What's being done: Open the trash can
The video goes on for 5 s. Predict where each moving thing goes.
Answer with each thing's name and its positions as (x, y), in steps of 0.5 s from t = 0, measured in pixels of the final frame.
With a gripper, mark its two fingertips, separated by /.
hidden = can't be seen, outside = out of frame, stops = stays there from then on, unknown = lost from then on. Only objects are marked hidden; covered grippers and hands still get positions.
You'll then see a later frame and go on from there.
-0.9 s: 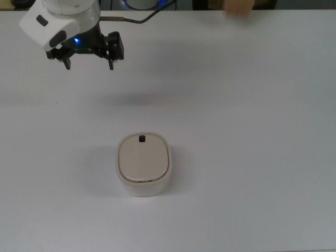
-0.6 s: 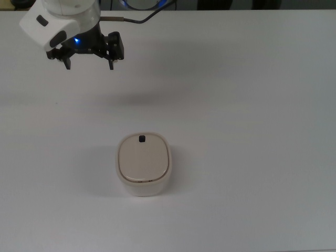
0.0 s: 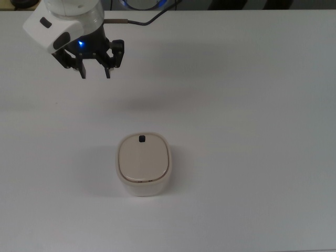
beige trash can lid: (143, 157) (143, 157) (143, 158) (143, 158) (143, 162) (144, 167) stops
gripper: (85, 76)/(108, 75) (110, 86)/(113, 86) (145, 133)/(145, 133) (154, 145)/(155, 145) (140, 129)/(140, 129) (93, 82)/(107, 81) (75, 71)/(110, 68) (73, 70)/(112, 67) stops

